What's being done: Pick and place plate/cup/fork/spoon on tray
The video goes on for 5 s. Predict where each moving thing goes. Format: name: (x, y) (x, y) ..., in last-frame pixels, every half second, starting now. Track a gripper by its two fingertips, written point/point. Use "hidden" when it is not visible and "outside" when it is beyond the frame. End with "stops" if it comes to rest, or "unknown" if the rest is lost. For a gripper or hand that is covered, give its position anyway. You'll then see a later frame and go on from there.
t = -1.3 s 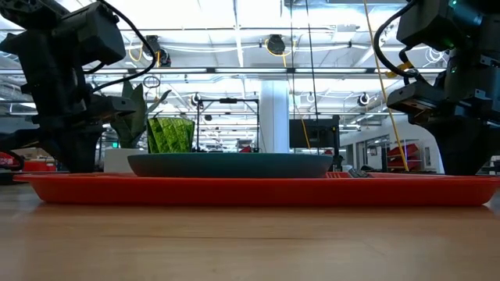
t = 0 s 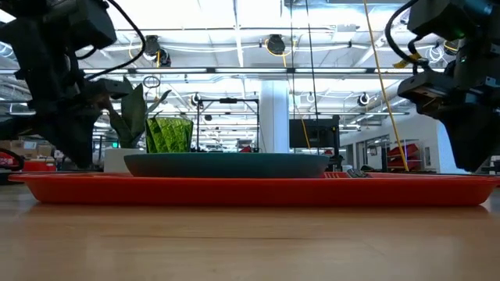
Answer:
robot's left gripper: (84, 167)/(88, 165) (146, 43)/(148, 40) outside outside outside (117, 25)/(117, 25) (105, 47)/(105, 47) (110, 56)/(110, 56) (115, 63)/(115, 62) (119, 72)/(119, 71) (120, 69)/(119, 69)
robot's right gripper: (463, 167)/(468, 168) (411, 103)/(413, 105) outside outside (413, 3)/(413, 3) (406, 37)/(406, 37) (397, 59)/(397, 59) (405, 30)/(405, 30) (404, 54)/(404, 54) (397, 76)/(397, 76) (397, 76)/(397, 76)

